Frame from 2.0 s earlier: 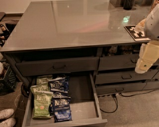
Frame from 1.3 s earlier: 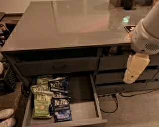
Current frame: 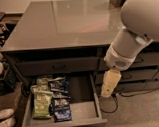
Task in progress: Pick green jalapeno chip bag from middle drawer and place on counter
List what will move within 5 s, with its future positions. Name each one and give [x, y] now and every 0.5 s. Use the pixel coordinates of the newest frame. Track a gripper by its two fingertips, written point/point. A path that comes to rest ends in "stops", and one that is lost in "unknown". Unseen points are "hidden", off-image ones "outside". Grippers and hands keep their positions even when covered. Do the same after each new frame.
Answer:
robot gripper: [105, 96]/[105, 59] [90, 98]/[94, 68] [83, 100]/[88, 73] [79, 103]/[84, 76] [75, 104]/[80, 79] [71, 106]/[76, 81] [62, 109]/[68, 85] [55, 109]/[61, 87] [52, 111]/[57, 88] [47, 110]/[52, 90] [43, 109]/[49, 90]

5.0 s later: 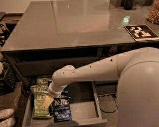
robot gripper: [43, 109]/[49, 90] [42, 109]/[49, 90] [40, 108]/[46, 90] [37, 107]/[43, 89] [36, 106]/[42, 89] [38, 105]/[43, 89] [39, 104]/[44, 89] [38, 104]/[44, 89] [38, 103]/[43, 88] stops

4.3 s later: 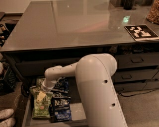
robot gripper: [38, 102]/[43, 87] [38, 102]/[43, 87] [38, 102]/[43, 87] [38, 103]/[43, 87] [39, 106]/[44, 89] [38, 107]/[44, 90] [38, 107]/[43, 91] [38, 107]/[43, 91] [38, 107]/[44, 93] [40, 105]/[44, 96] [43, 102]/[45, 99]

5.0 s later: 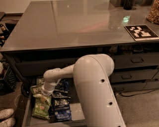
green jalapeno chip bag: [42, 106] [41, 105] [41, 103] [40, 101] [40, 98] [39, 95] [38, 92] [38, 88] [43, 75] [42, 70] [44, 62]
robot gripper: [43, 102]/[45, 99] [41, 102]/[44, 99] [40, 101]/[42, 98] [38, 100]/[41, 97] [37, 97]/[39, 94] [35, 94]/[38, 92] [35, 91]/[38, 89] [34, 87]/[38, 84] [40, 73]/[43, 71] [40, 68]/[43, 66] [41, 59]/[44, 57]

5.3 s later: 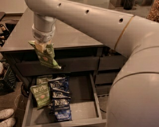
green jalapeno chip bag: [45, 55] [45, 50] [46, 46] [47, 40] [49, 34] [52, 30] [54, 31] [55, 32] stops
robot gripper: [41, 52]/[44, 50] [41, 47]/[44, 44] [41, 42]/[44, 39] [42, 36]/[45, 33] [45, 29]/[48, 26] [48, 25]/[51, 22] [51, 26]/[53, 23] [53, 27]/[56, 24] [53, 28]/[56, 25] [52, 28]/[57, 24] [50, 31]/[60, 20]

